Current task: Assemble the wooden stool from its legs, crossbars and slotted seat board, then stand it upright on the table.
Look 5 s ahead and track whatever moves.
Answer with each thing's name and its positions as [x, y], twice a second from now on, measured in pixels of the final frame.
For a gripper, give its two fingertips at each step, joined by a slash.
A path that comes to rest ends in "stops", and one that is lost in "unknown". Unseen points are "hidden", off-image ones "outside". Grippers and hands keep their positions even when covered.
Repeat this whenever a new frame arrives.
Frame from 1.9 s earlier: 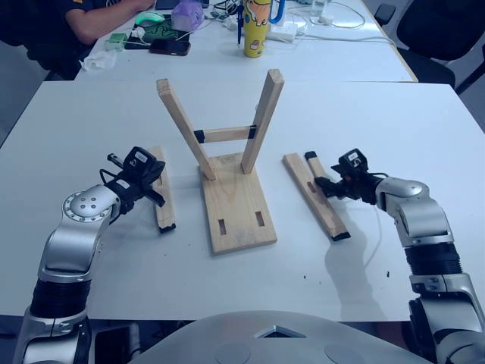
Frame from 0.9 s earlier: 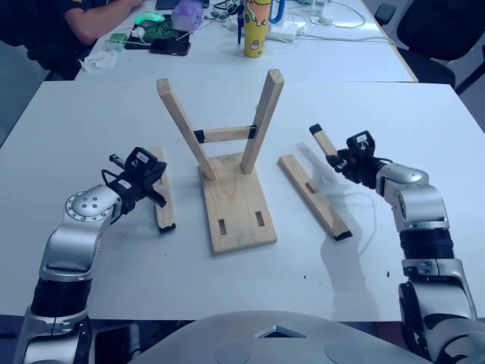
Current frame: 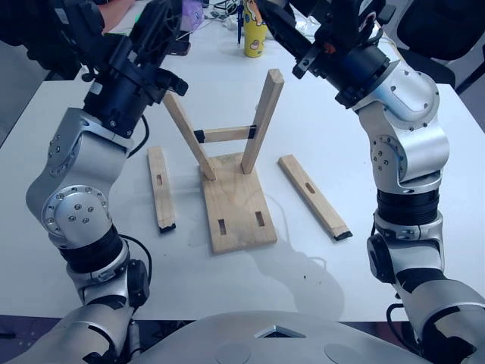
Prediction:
short wooden crossbar with black ends: hidden [217, 9] [211, 14] [148, 48] [86, 81] [123, 149] [133, 166] [141, 163] [149, 162] stops
left gripper: [153, 2]/[177, 0] [179, 0]/[205, 0] [161, 0]/[177, 0] [98, 29]/[109, 27] [34, 58]/[40, 55] [91, 129]/[95, 126] [104, 148]/[109, 146] [120, 142]/[128, 140] [136, 143]/[144, 142] [129, 119]/[143, 121] [110, 83]/[129, 85]
right gripper: [254, 0]/[279, 0] [225, 36]/[242, 10] [226, 49]/[242, 23] [285, 41]/[299, 25] [344, 33]/[355, 28] [339, 110]/[344, 110] [330, 114]/[334, 114] [326, 115]/[329, 115] stops

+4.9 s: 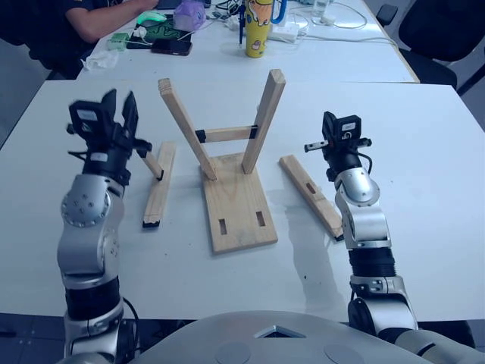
short wooden crossbar with black ends: [150, 162] [150, 161] [147, 162] [146, 160] [146, 160] [147, 160] [141, 150] [92, 98] hidden hidden hidden
slotted wooden leg: [159, 184] [159, 184] [160, 183] [160, 183] [160, 182] [162, 182] [157, 171] [117, 114] [99, 39] [169, 3] [211, 2]
left gripper: [114, 89]/[132, 91] [91, 59]/[118, 61] [128, 110]/[134, 108] [112, 165]/[121, 165] [124, 190]/[141, 192] [150, 194]/[174, 199] [146, 189]/[168, 193] [107, 148]/[131, 147] [81, 59]/[119, 59] [138, 11]/[181, 29] [174, 5]/[216, 33]
right gripper: [325, 112]/[329, 111] [324, 112]/[327, 111] [324, 108]/[327, 107] [324, 108]/[327, 107] [324, 108]/[327, 107] [323, 108]/[327, 107] [323, 105]/[327, 105] [328, 94]/[333, 93] [316, 36]/[336, 35] [307, 0]/[344, 0] [296, 0]/[335, 0]

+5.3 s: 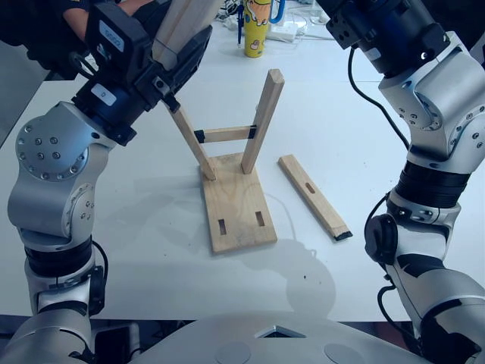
short wooden crossbar with black ends: hidden [247, 2] [246, 3] hidden hidden hidden hidden [264, 101] [248, 120] [239, 127] [237, 131]
slotted wooden leg: [206, 2] [248, 17] [247, 19] [265, 14] [293, 8] [324, 2] [321, 4] [305, 72] [283, 106] [274, 117] [272, 117]
wooden stool seat with two legs attached: [233, 173] [233, 173] [233, 173] [233, 173] [233, 173] [233, 173] [224, 156] [212, 133] [209, 127] stops
left gripper: [168, 0]/[211, 26] [202, 38]/[230, 70] [200, 40]/[229, 72] [160, 8]/[203, 37] [182, 97]/[211, 124] [222, 218]/[229, 243] [218, 208]/[229, 229] [215, 187]/[225, 202] [214, 181]/[224, 195] [214, 169]/[225, 186] [183, 146]/[200, 157]
right gripper: [284, 0]/[322, 0] [292, 0]/[318, 0] [292, 0]/[315, 0] [307, 0]/[330, 0] [334, 0]/[355, 0] [364, 0]/[383, 0] [361, 0]/[380, 0] [320, 35]/[338, 32] [287, 66]/[304, 63] [277, 79]/[295, 76] [273, 81]/[291, 78]

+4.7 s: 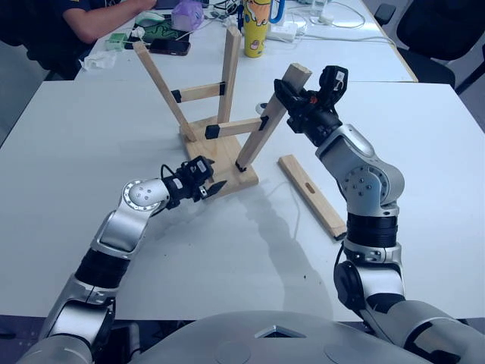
short wooden crossbar with black ends: [236, 127] [238, 133] [239, 139] [242, 141] [246, 140] [249, 140] stops
slotted wooden leg: [271, 118] [273, 116] [274, 118] [276, 119] [279, 118] [281, 115] stops
slotted wooden leg: [314, 197] [314, 197] [314, 197] [314, 197] [314, 197] [314, 197] [316, 195] [319, 191] [324, 187] [324, 187] [325, 167]
left gripper: [214, 162]/[227, 180] [161, 136]/[182, 141] [139, 138]/[152, 138] [139, 147]/[144, 146] [137, 148]/[140, 147] [131, 150]/[134, 149] [130, 150]/[133, 149] [133, 147]/[136, 147] [133, 146]/[136, 145] [133, 146]/[136, 145] [136, 135]/[140, 134]
right gripper: [274, 80]/[293, 77] [272, 82]/[290, 79] [270, 88]/[288, 85] [272, 94]/[290, 90] [285, 118]/[303, 112] [303, 157]/[321, 147] [307, 181]/[326, 170] [306, 189]/[322, 179] [313, 172]/[323, 167] [310, 173]/[328, 165] [306, 159]/[326, 151]

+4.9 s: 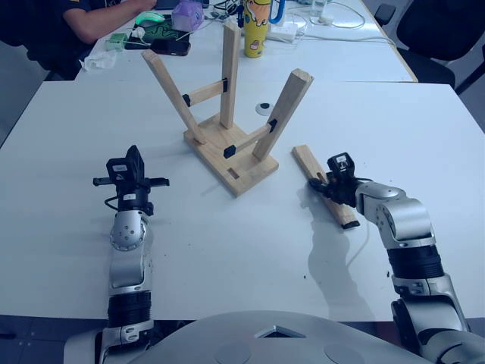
short wooden crossbar with black ends: [250, 140] [250, 140] [250, 140] [250, 140] [250, 140] [250, 140] [250, 140] [222, 147] [191, 153] stops
slotted wooden leg: [282, 115] [282, 115] [282, 115] [282, 115] [282, 115] [282, 115] [282, 115] [260, 130] [231, 147] [232, 149] [235, 148]
slotted wooden leg: [325, 187] [322, 87] [299, 41] [244, 76] [232, 83] [221, 87] [184, 80] [159, 76] [96, 66] [111, 133] [120, 129]
wooden stool seat with two legs attached: [215, 125] [215, 125] [215, 125] [215, 125] [215, 125] [215, 125] [215, 125] [211, 127] [203, 128] stops
left gripper: [133, 146]/[136, 145] [152, 93]/[159, 90] [176, 58]/[186, 52] [207, 49]/[220, 39] [208, 49]/[216, 41] [191, 56]/[197, 51] [150, 53]/[155, 48] [126, 50]/[131, 45] [61, 40]/[64, 34] [85, 112]/[90, 107] [93, 106]/[97, 101]
right gripper: [308, 180]/[326, 173] [297, 71]/[325, 65] [276, 31]/[305, 18] [239, 94]/[257, 62] [232, 107]/[247, 71] [250, 61]/[271, 29] [288, 87]/[306, 69] [270, 164]/[276, 156] [251, 186]/[253, 180] [256, 182]/[258, 176] [257, 181]/[260, 175]

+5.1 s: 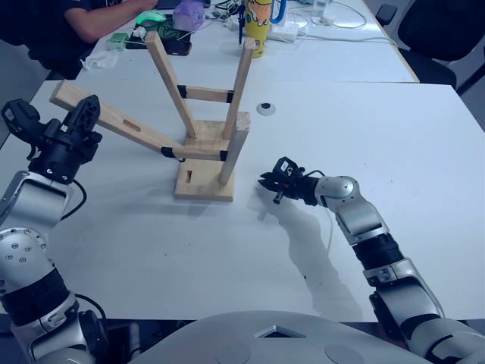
slotted wooden leg: [120, 124] [124, 136] [128, 148] [135, 143] [141, 138] [142, 137] [143, 136] [144, 136] [149, 136] [155, 134] [162, 130]
wooden stool seat with two legs attached: [204, 127] [203, 127] [202, 127] [203, 128] [205, 128] [207, 128] [207, 128] [208, 128] [215, 128] [220, 128] [224, 128]
left gripper: [92, 100]/[96, 95] [98, 115]/[102, 110] [103, 129]/[108, 124] [114, 121]/[120, 119] [125, 114]/[131, 114] [126, 112]/[134, 112] [128, 112]/[135, 112] [129, 111]/[136, 111] [135, 111]/[142, 111] [141, 109]/[149, 109] [150, 106]/[158, 106]
right gripper: [258, 180]/[260, 175] [257, 179]/[259, 174] [256, 178]/[258, 173] [248, 167]/[250, 162] [242, 162]/[245, 154] [240, 156]/[247, 134] [219, 151]/[230, 127] [212, 147]/[221, 127] [218, 149]/[225, 128] [222, 151]/[229, 130] [222, 154]/[229, 132]

